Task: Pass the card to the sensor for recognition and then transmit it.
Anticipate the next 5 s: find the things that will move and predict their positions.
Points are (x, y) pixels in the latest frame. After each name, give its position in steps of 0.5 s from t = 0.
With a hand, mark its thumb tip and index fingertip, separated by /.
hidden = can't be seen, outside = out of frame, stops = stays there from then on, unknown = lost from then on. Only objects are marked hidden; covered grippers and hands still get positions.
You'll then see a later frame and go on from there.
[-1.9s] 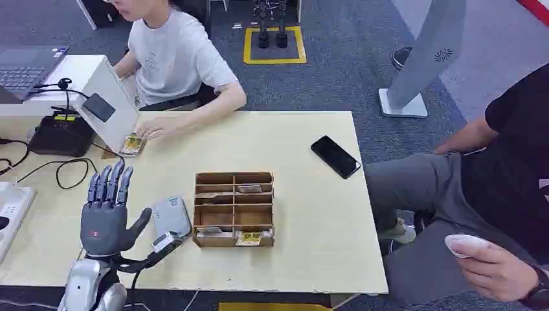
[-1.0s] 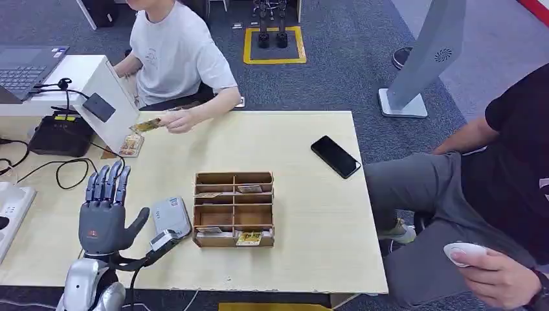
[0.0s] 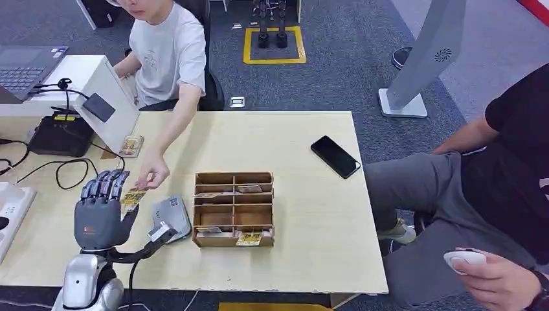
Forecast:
yellow printed card: (134, 197) (132, 194) (137, 195) (151, 203) (161, 210) (167, 215) hidden (176, 214) (163, 196) (132, 157) (123, 136)
gray card reader: (172, 218) (171, 219) (171, 219) (172, 219) (173, 219) (173, 219) (174, 219) (175, 220) (180, 217) (187, 212) (187, 212)
white handheld controller: (468, 264) (469, 263) (466, 262) (459, 263) (447, 257) (434, 254) (426, 257) (434, 257) (457, 243) (458, 226) (432, 216)
five-fingered robot hand: (136, 204)/(127, 173) (131, 198)/(126, 182) (134, 197)/(130, 190) (148, 204)/(143, 196) (158, 212)/(153, 203) (167, 217)/(162, 207) (173, 217)/(168, 206) (173, 215)/(169, 204) (161, 198)/(153, 189) (130, 161)/(122, 153) (119, 141)/(117, 132)
left-side person's card-passing hand: (140, 185)/(146, 187) (146, 120)/(145, 120) (144, 83)/(139, 82) (130, 88)/(125, 87) (128, 91)/(123, 90) (130, 92)/(124, 91) (130, 93)/(124, 92) (130, 95)/(124, 92) (130, 92)/(124, 88) (129, 82)/(122, 82) (134, 86)/(128, 90)
human hand with watch on the right: (459, 249)/(452, 265) (462, 248)/(449, 264) (462, 248)/(444, 265) (456, 251)/(437, 268) (443, 245)/(425, 261) (430, 242)/(414, 257) (423, 246)/(407, 261) (433, 247)/(412, 259) (460, 232)/(432, 240) (463, 213)/(436, 221) (441, 211)/(413, 211)

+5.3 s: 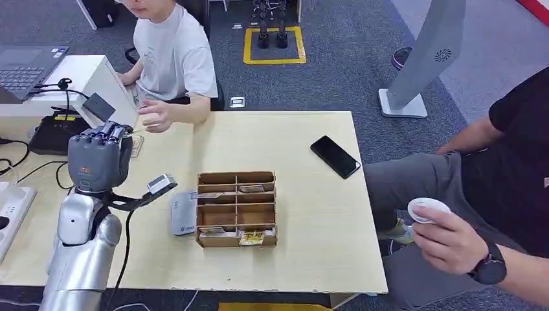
yellow printed card: (134, 132) (143, 108) (150, 89) hidden (130, 131) hidden hidden hidden (131, 145) stops
white handheld controller: (431, 215) (454, 215) (492, 210) (515, 191) (486, 182) (459, 193) (454, 195) (449, 192) (442, 197) (440, 202) (475, 190)
dark purple smartphone: hidden hidden hidden (110, 58) (102, 38) (106, 34) (110, 33) (111, 33) hidden hidden hidden
five-fingered robot hand: (128, 137)/(129, 128) (136, 142)/(119, 112) (151, 155)/(119, 107) (179, 189)/(162, 142) (198, 208)/(201, 166) (211, 204)/(216, 161) (210, 207)/(217, 163) (213, 207)/(218, 160) (215, 207)/(217, 159) (213, 205)/(215, 172) (209, 199)/(208, 181)
left-side person's card-passing hand: (142, 107)/(138, 113) (150, 94)/(142, 99) (146, 85)/(136, 91) (122, 106)/(117, 115) (121, 134)/(115, 143) (119, 142)/(110, 153) (117, 143)/(110, 153) (115, 145)/(107, 155) (114, 152)/(110, 162) (115, 155)/(115, 166) (141, 169)/(146, 180)
left-side person's phone hand: (119, 76)/(117, 81) (120, 77)/(118, 82) (120, 74)/(116, 76) (115, 56)/(108, 56) (113, 42)/(106, 45) (114, 36)/(110, 40) (115, 31)/(111, 35) (115, 33)/(111, 36) (116, 59)/(113, 63) (120, 76)/(117, 82) (121, 77)/(119, 83)
human hand with watch on the right: (440, 210)/(413, 210) (464, 207)/(434, 210) (503, 200)/(470, 203) (523, 182)/(494, 183) (493, 176)/(467, 176) (466, 187)/(441, 188) (461, 188)/(435, 190) (456, 184)/(430, 187) (450, 190)/(423, 193) (448, 193)/(423, 199) (483, 183)/(455, 187)

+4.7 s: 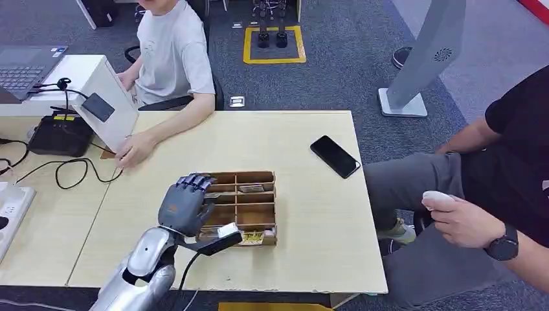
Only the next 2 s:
yellow printed card: (210, 195) (209, 190) (183, 156) (152, 125) (143, 113)
white handheld controller: (440, 204) (498, 181) (532, 168) (463, 186) (451, 210)
five-fingered robot hand: (213, 204)/(214, 180) (206, 196)/(205, 182) (179, 160)/(180, 149) (147, 128)/(147, 117) (142, 119)/(141, 106)
left-side person's card-passing hand: (117, 155)/(118, 166) (157, 178)/(165, 189) (167, 189)/(175, 197) (156, 152)/(167, 167) (152, 110)/(147, 120)
human hand with watch on the right: (447, 195)/(423, 202) (506, 175)/(476, 178) (542, 159)/(516, 164) (475, 180)/(445, 186) (461, 199)/(429, 207)

